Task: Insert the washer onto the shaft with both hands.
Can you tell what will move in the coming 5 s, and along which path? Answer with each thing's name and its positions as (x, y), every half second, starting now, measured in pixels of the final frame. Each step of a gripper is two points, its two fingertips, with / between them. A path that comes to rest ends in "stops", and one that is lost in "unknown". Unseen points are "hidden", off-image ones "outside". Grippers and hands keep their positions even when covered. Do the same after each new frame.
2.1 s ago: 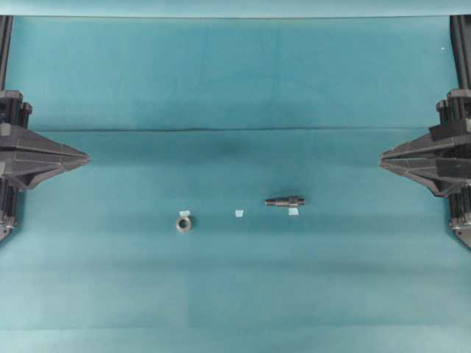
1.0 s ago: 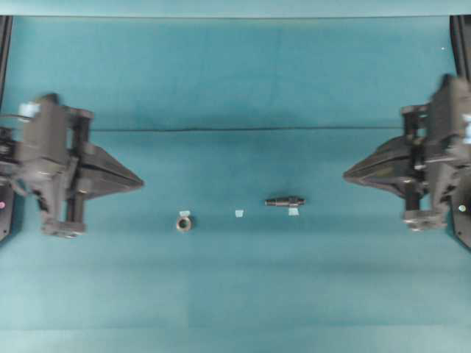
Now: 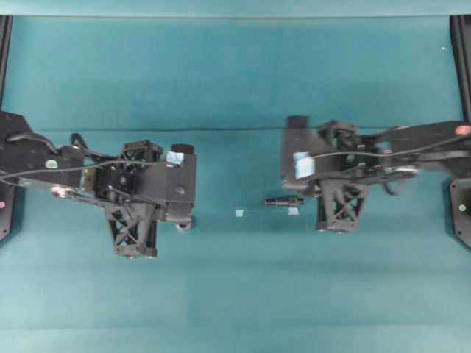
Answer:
robot's left gripper: (180, 213)/(180, 214) (185, 216)/(185, 217) (180, 194)/(180, 243) (185, 199)/(185, 245) (187, 202)/(188, 246) (188, 202)/(188, 246) (188, 201)/(189, 244) (188, 201)/(189, 241) (188, 214)/(189, 230) stops
robot's right gripper: (301, 188)/(301, 188) (293, 190)/(293, 188) (292, 213)/(292, 163) (293, 215)/(293, 167) (294, 219)/(293, 173) (292, 221)/(292, 175) (291, 221)/(290, 175) (292, 215)/(291, 181) (292, 200)/(291, 196) stops

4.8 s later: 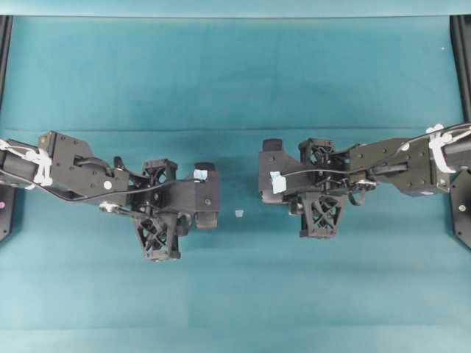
metal washer: (184, 220) (184, 220) (183, 221) (189, 218) (195, 215) (208, 211) (220, 210) (236, 216) (242, 219) (247, 220) (250, 220)
dark metal shaft: (285, 199) (285, 200) (285, 200) (284, 203) (283, 207) (278, 209) (284, 221) (279, 226) (273, 226) (270, 225) (267, 224)
robot's left gripper: (189, 214)/(189, 230) (189, 214)/(189, 230) (189, 215)/(190, 231) (194, 211)/(194, 228) (199, 206)/(199, 223) (211, 202)/(210, 220) (224, 200)/(224, 219) (239, 208)/(239, 226) (246, 209)/(246, 228) (250, 210)/(250, 229) (253, 211)/(253, 229)
robot's right gripper: (292, 200)/(292, 196) (292, 201)/(292, 197) (293, 201)/(293, 198) (290, 200)/(290, 196) (290, 208)/(289, 204) (284, 209)/(284, 205) (291, 225)/(290, 221) (283, 228)/(283, 224) (279, 228)/(278, 224) (276, 228)/(275, 224) (273, 227)/(273, 223)

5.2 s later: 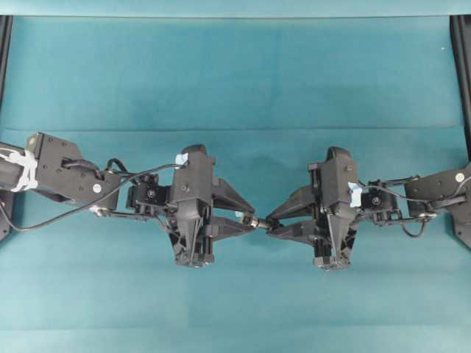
metal washer: (250, 220) (251, 220) (254, 221) (256, 223) stops
robot's left gripper: (254, 211)/(254, 230) (255, 212)/(255, 230) (257, 212)/(257, 231) (257, 213)/(257, 231) (265, 216)/(265, 234) (264, 216)/(264, 234) (264, 216)/(264, 234) (264, 213)/(264, 237) (259, 200)/(259, 243) (237, 196)/(236, 239) (194, 189)/(192, 233)

